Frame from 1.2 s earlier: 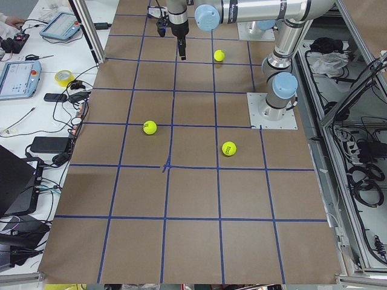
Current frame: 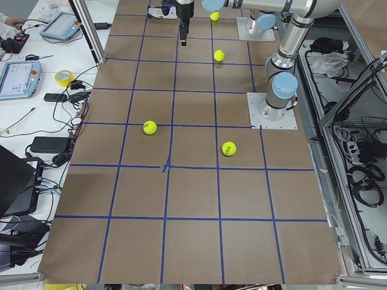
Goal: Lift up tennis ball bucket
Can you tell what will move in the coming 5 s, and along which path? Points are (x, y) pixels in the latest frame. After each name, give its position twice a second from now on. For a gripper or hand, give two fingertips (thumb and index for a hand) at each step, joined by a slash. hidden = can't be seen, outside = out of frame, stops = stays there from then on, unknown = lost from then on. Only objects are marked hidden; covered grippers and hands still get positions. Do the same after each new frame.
white and blue tennis ball can: (163, 13) (163, 13) (163, 13) (163, 13) (163, 13) (163, 13) (163, 13) (163, 13) (160, 12) (158, 20) (156, 31)
robot's left gripper: (184, 46)/(186, 35) (187, 46)/(188, 35) (187, 48)/(188, 37) (189, 49)/(190, 37) (190, 49)/(191, 37) (190, 48)/(191, 36) (193, 50)/(193, 38) stops
robot's right gripper: outside outside outside outside (160, 8)/(162, 0) (160, 17)/(162, 10) (162, 21)/(163, 14) (163, 20)/(164, 15) (161, 19)/(162, 14) (158, 26)/(157, 21) (155, 42)/(155, 37)

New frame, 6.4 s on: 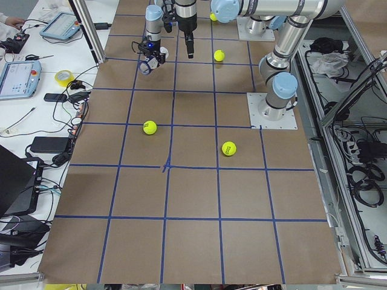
white and blue tennis ball can: (154, 61) (155, 65) (156, 69) (154, 69) (150, 69) (149, 69) (148, 69) (148, 69) (148, 69) (148, 69) (144, 64)
human hand: (20, 27)/(25, 21) (20, 27)/(25, 21) (20, 27)/(25, 21) (20, 27)/(25, 21) (20, 27)/(25, 21) (20, 27)/(25, 21) (20, 27)/(25, 21) (20, 27)/(25, 21) (20, 27)/(25, 21) (20, 27)/(25, 21) (26, 21)/(31, 17)
robot's left gripper: (191, 59)/(189, 46) (190, 62)/(188, 49) (190, 63)/(188, 49) (190, 63)/(188, 49) (187, 62)/(185, 48) (170, 67)/(169, 51) (155, 73)/(155, 56) (146, 78)/(145, 62) (145, 82)/(144, 67) (148, 81)/(146, 66) (147, 75)/(147, 69)
robot's right gripper: (159, 68)/(150, 63) (162, 72)/(151, 71) (163, 73)/(151, 72) (163, 69)/(148, 68) (158, 38)/(143, 34) (161, 6)/outside outside outside outside outside outside

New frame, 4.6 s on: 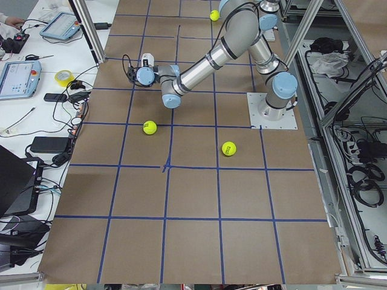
white and blue tennis ball can: (148, 69) (144, 64) (140, 58) (139, 55) (143, 56) (148, 59) (150, 59) stops
human hand: (20, 27)/(25, 21) (27, 21)/(32, 16) (35, 15)/(39, 11) (39, 12)/(42, 10) (38, 11)/(41, 10) (32, 9)/(35, 7) (24, 10)/(27, 7) (15, 10)/(18, 6) (14, 10)/(17, 6) (16, 9)/(20, 6) (20, 8)/(24, 5)
robot's left gripper: (148, 81)/(147, 66) (147, 74)/(146, 69) (139, 62)/(139, 62) (135, 49)/(135, 49) (144, 48)/(144, 48) (151, 52)/(151, 52) (153, 51)/(153, 51) (152, 53)/(156, 47) (153, 45)/(159, 34) (160, 34)/(165, 23) (171, 44)/(174, 31)

